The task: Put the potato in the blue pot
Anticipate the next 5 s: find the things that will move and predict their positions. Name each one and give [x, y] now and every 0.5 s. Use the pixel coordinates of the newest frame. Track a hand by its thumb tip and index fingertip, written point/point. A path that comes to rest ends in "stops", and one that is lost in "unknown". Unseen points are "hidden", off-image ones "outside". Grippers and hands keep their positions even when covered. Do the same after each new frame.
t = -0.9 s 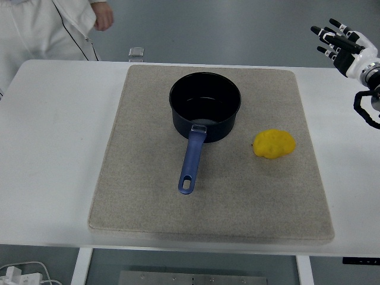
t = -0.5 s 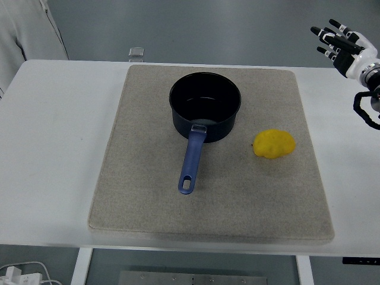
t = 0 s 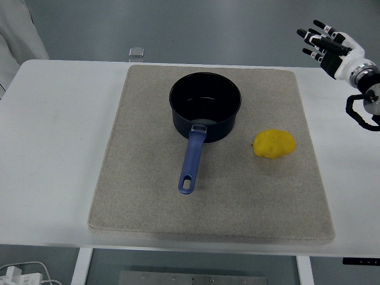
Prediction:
yellow potato: [274, 144] [274, 144] [274, 144] [274, 144] [274, 144] [274, 144] [273, 144] [274, 141] [283, 121] [291, 74] [218, 72]
five-fingered robot hand: [297, 31]/[314, 22] [288, 60]/[300, 28] [300, 123]/[297, 78] [288, 155]/[280, 110] [276, 161]/[268, 117] [274, 159]/[265, 125] [273, 158]/[264, 129] [273, 155]/[265, 126] [283, 135]/[275, 105] [290, 90]/[283, 57] [219, 87]/[209, 55]

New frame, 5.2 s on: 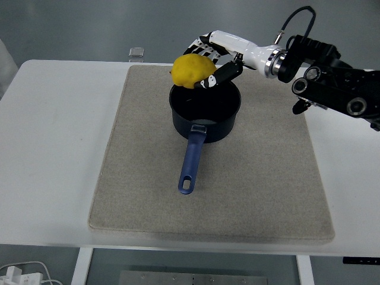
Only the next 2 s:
yellow potato: [194, 71] [192, 97] [194, 95] [195, 102] [200, 112]
five-fingered robot hand: [194, 85]/[183, 55] [194, 110]/[186, 78] [195, 107]/[188, 76] [197, 106]/[190, 72] [209, 76]/[205, 33]

